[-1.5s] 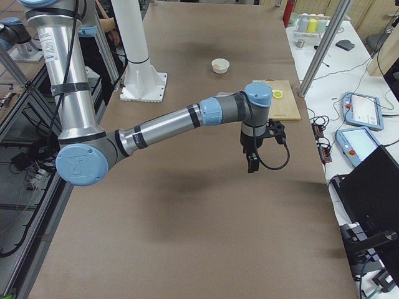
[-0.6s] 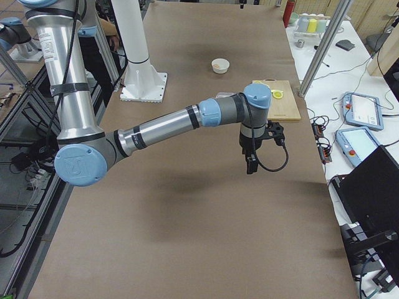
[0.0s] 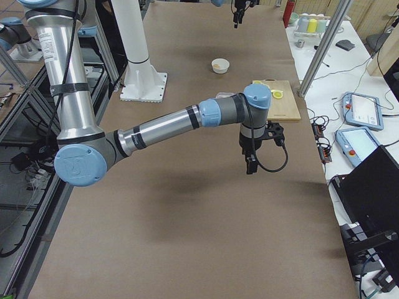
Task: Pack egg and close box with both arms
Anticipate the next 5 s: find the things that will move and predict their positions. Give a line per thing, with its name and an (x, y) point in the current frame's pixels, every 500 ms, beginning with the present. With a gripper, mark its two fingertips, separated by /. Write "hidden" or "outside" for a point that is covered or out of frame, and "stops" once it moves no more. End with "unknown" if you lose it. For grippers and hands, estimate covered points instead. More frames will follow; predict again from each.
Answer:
robot's left gripper: (238, 24)/(234, 28) (230, 39)/(225, 43) (223, 50)/(220, 54) (223, 59)/(220, 63) (221, 62)/(218, 65) (220, 62)/(217, 66) (218, 64)/(215, 67) (216, 65)/(214, 68) (216, 66)/(214, 68) (217, 66)/(214, 68) (221, 62)/(219, 64)

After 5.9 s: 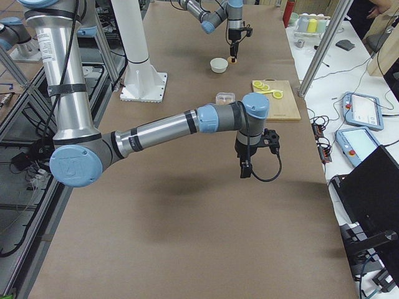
brown egg: (231, 60) (230, 70) (229, 79) (226, 87) (224, 91) (222, 94) (220, 97) (220, 97) (220, 97) hidden hidden
robot's left gripper: (234, 60)/(233, 62) (243, 66)/(243, 68) (236, 79)/(235, 80) (229, 86)/(228, 88) (227, 88)/(227, 89) (227, 86)/(226, 89) (227, 84)/(226, 88) (228, 73)/(227, 75) (237, 49)/(235, 50) (237, 31)/(234, 34) (239, 19)/(235, 22)
robot's right gripper: (240, 158)/(243, 177) (240, 158)/(243, 177) (240, 158)/(243, 177) (240, 159)/(243, 178) (240, 159)/(243, 178) (240, 159)/(243, 178) (240, 157)/(244, 176) (240, 155)/(244, 174) (240, 151)/(243, 169) (239, 150)/(243, 169) (233, 134)/(241, 149)

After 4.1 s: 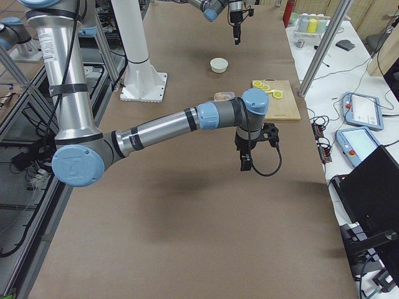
robot's left gripper: (238, 43)/(236, 44) (238, 26)/(234, 30) (239, 17)/(235, 21) (238, 13)/(234, 17) (235, 11)/(231, 15) (234, 8)/(229, 12) stops
robot's right gripper: (239, 151)/(243, 170) (238, 146)/(243, 164) (233, 128)/(242, 143) (230, 110)/(240, 122) (229, 109)/(235, 115) (235, 111)/(241, 116) (229, 102)/(234, 107) (223, 93)/(230, 98) (224, 91)/(234, 100) (237, 104)/(248, 115) (240, 128)/(249, 143)

